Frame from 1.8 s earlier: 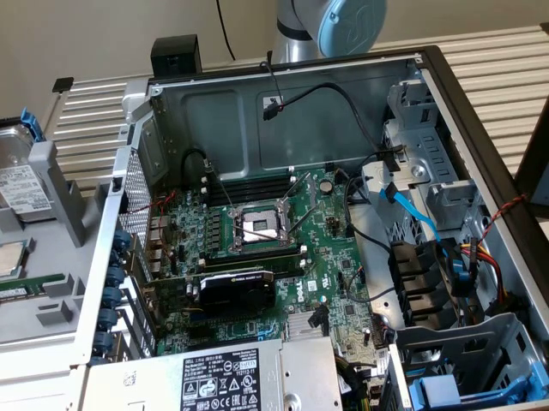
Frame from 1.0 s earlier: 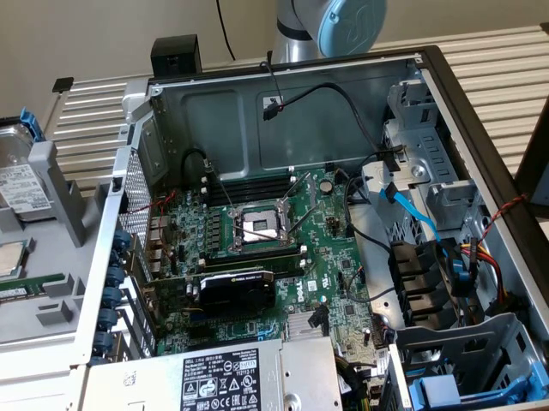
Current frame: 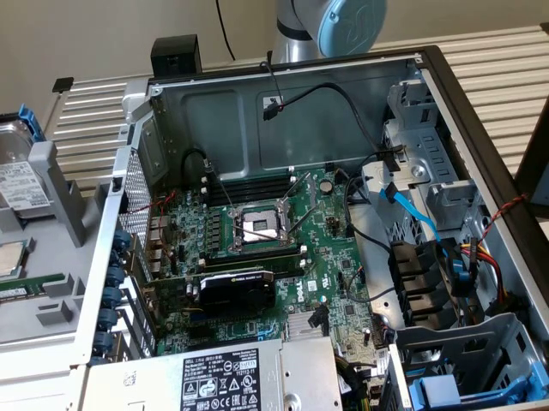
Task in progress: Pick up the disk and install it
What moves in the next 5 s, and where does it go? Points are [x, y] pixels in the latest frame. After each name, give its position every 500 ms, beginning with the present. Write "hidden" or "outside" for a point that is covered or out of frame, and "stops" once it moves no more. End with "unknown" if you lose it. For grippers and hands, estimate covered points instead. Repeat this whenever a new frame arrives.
hard disk in blue caddy: [14, 166] [13, 162] [11, 157] [9, 152] [7, 146] [5, 140] [4, 132] [2, 123] [1, 113] [1, 104] [1, 96]

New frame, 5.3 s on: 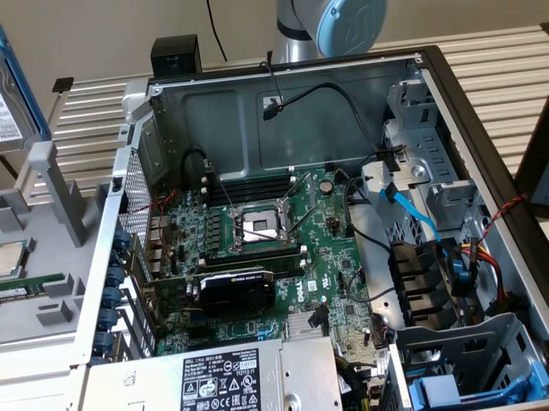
hard disk in blue caddy: [1, 92] [1, 85] [1, 80] [2, 76] [5, 69] [8, 57] [11, 45] [15, 34] [20, 23] [26, 13] [36, 7]

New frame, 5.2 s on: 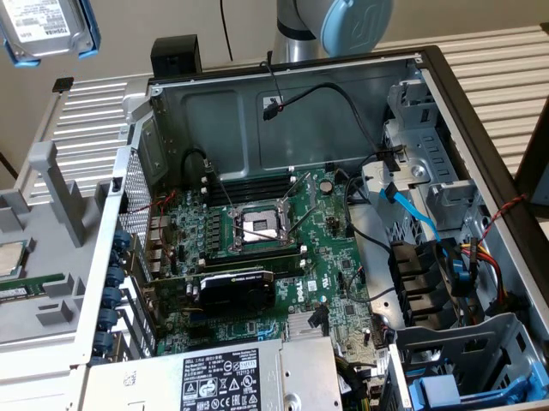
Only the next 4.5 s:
hard disk in blue caddy: [39, 4] [52, 3] [67, 2] [85, 1] [101, 1] [116, 1] [125, 1] [134, 1] [143, 1] [153, 2]

